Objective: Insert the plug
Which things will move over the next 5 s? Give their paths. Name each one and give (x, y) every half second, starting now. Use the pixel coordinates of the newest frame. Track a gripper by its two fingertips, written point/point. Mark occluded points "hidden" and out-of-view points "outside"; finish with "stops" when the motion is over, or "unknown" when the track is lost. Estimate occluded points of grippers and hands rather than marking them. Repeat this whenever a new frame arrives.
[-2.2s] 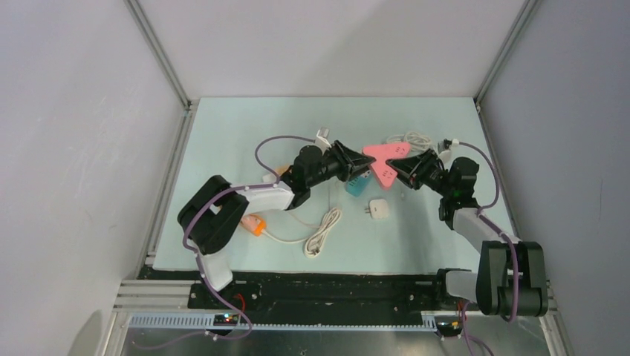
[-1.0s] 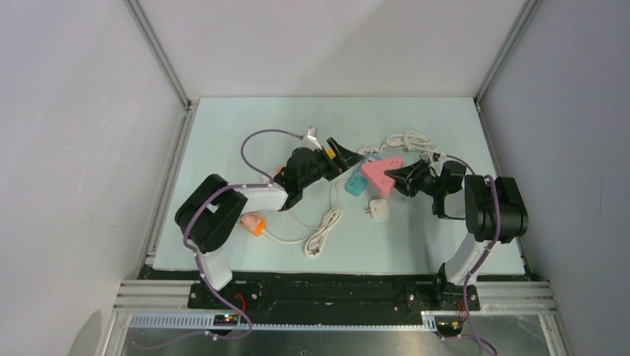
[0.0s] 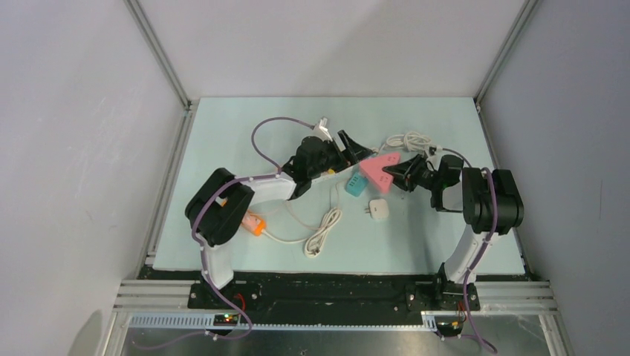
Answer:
robot's left gripper: (357, 159)/(371, 151) (357, 159)/(372, 152) (358, 159)/(373, 152) (362, 154)/(376, 147) (365, 161)/(380, 155) (364, 160)/(380, 156) (365, 162)/(381, 158) (363, 162)/(379, 158) (360, 159)/(377, 157) (360, 160)/(377, 157) (370, 164)/(385, 162)

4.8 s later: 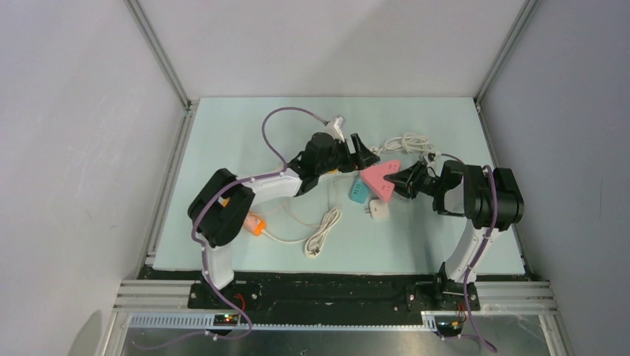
teal power strip: (363, 183) (360, 180) (359, 179) (357, 177) stops
robot's left gripper: (362, 161)/(379, 158) (375, 172)/(388, 171) (374, 172)/(387, 171) (367, 170)/(376, 168) (363, 170)/(369, 169) (358, 168)/(360, 167) (358, 160)/(358, 160) (362, 166)/(362, 166) stops
robot's right gripper: (385, 178)/(385, 183) (381, 177)/(385, 187) (384, 177)/(390, 190) (381, 176)/(386, 184) (381, 175)/(386, 181) (378, 173)/(383, 179) (378, 169)/(383, 176) stops

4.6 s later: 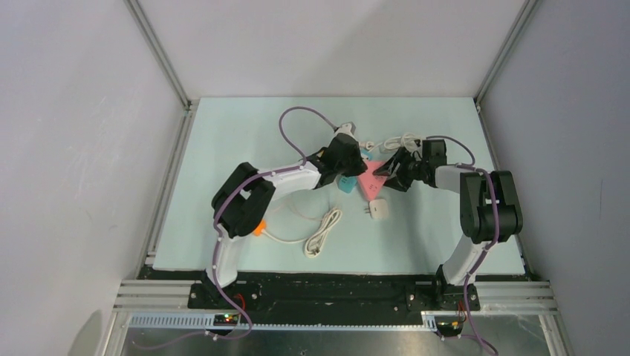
robot's left gripper: (364, 168)/(364, 168) (359, 167)/(359, 167) (359, 167)/(359, 167) (355, 171)/(355, 171) (356, 172)/(356, 172) (338, 165)/(357, 162) (299, 153)/(323, 150) (267, 160)/(295, 165) (269, 162)/(293, 172) (276, 169)/(298, 179) (275, 181)/(296, 191)
robot's right gripper: (374, 172)/(383, 182) (374, 169)/(386, 180) (380, 174)/(397, 184) (382, 203)/(403, 211) (373, 211)/(396, 216) (369, 210)/(393, 213) (369, 210)/(393, 213) (366, 206)/(389, 208) (367, 203)/(390, 206) (372, 196)/(394, 200) (370, 197)/(391, 201)

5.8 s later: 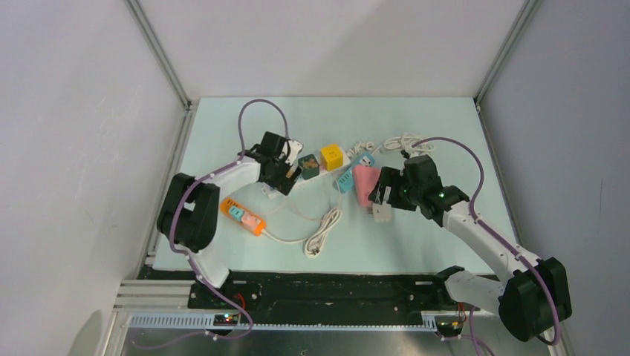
long white power strip: (307, 176) (306, 173) (306, 173) (306, 172) (312, 173) (318, 174) (323, 180) (323, 179) (319, 177) stops
robot's left gripper: (266, 176)/(287, 189) (263, 171)/(283, 186) (266, 166)/(282, 185) (272, 164)/(281, 186) (276, 169)/(284, 187) (290, 180)/(302, 191) (299, 196)/(310, 200) (300, 199)/(309, 196) (289, 193)/(300, 188) (271, 184)/(289, 183) (251, 169)/(274, 171)
robot's right gripper: (370, 197)/(391, 201) (371, 195)/(392, 200) (372, 196)/(393, 200) (376, 194)/(396, 199) (380, 194)/(401, 199) (385, 192)/(406, 198) (380, 207)/(402, 210) (381, 212)/(403, 213) (381, 209)/(404, 211) (380, 212)/(403, 213) (377, 215)/(393, 216)

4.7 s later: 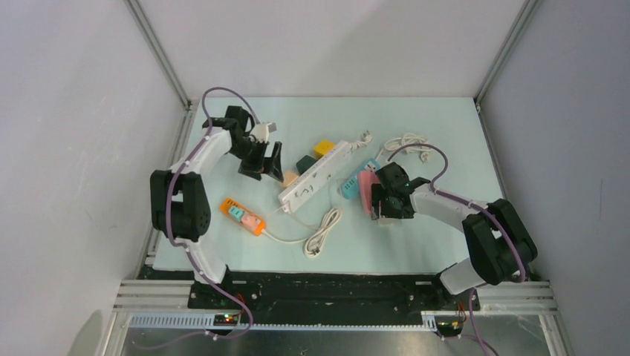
white plug adapter: (386, 215) (386, 215) (386, 215) (386, 215) (383, 212) (378, 203) (364, 196) (349, 198) (347, 199) (347, 201) (346, 196)
robot's left gripper: (261, 179)/(282, 180) (240, 149)/(266, 152) (239, 140)/(265, 142) (229, 133)/(256, 134) (231, 131)/(257, 133) (247, 144)/(269, 148) (302, 175)/(317, 186) (328, 183)/(340, 193) (334, 186)/(339, 197) (331, 196)/(336, 210) (325, 185)/(334, 201)
robot's right gripper: (376, 216)/(398, 216) (379, 212)/(394, 212) (378, 198)/(396, 200) (377, 214)/(399, 216) (378, 215)/(391, 215) (378, 206)/(381, 207) (359, 196)/(361, 196) (347, 200)/(348, 200) stops

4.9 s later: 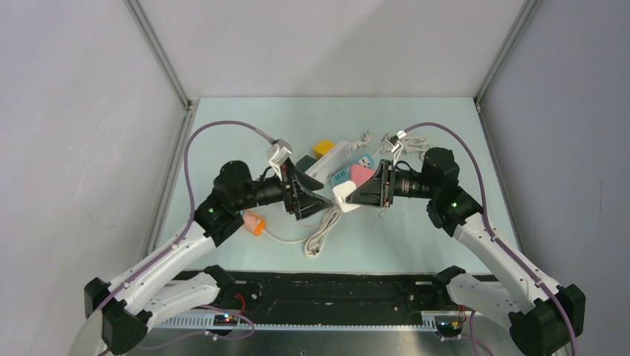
white plug adapter: (347, 196) (343, 196) (343, 196) (340, 183) (338, 168) (341, 151) (337, 144) (336, 141) (338, 142) (337, 144) (326, 154)
robot's left gripper: (324, 186)/(332, 202) (338, 195)/(340, 199) (338, 197)/(338, 197) (333, 189)/(340, 194) (283, 153)/(305, 157) (276, 186)/(297, 190) (281, 203)/(295, 206) (285, 195)/(302, 200) (295, 202)/(300, 204) (290, 202)/(296, 207) (285, 199)/(290, 206)
robot's right gripper: (347, 198)/(347, 197) (342, 198)/(343, 198) (343, 197)/(343, 196) (341, 188)/(342, 187) (339, 170)/(341, 170) (340, 152)/(342, 153) (335, 143)/(338, 144) (337, 143)/(340, 144) (338, 143)/(341, 144) (336, 147)/(338, 147) (325, 161)/(328, 160)

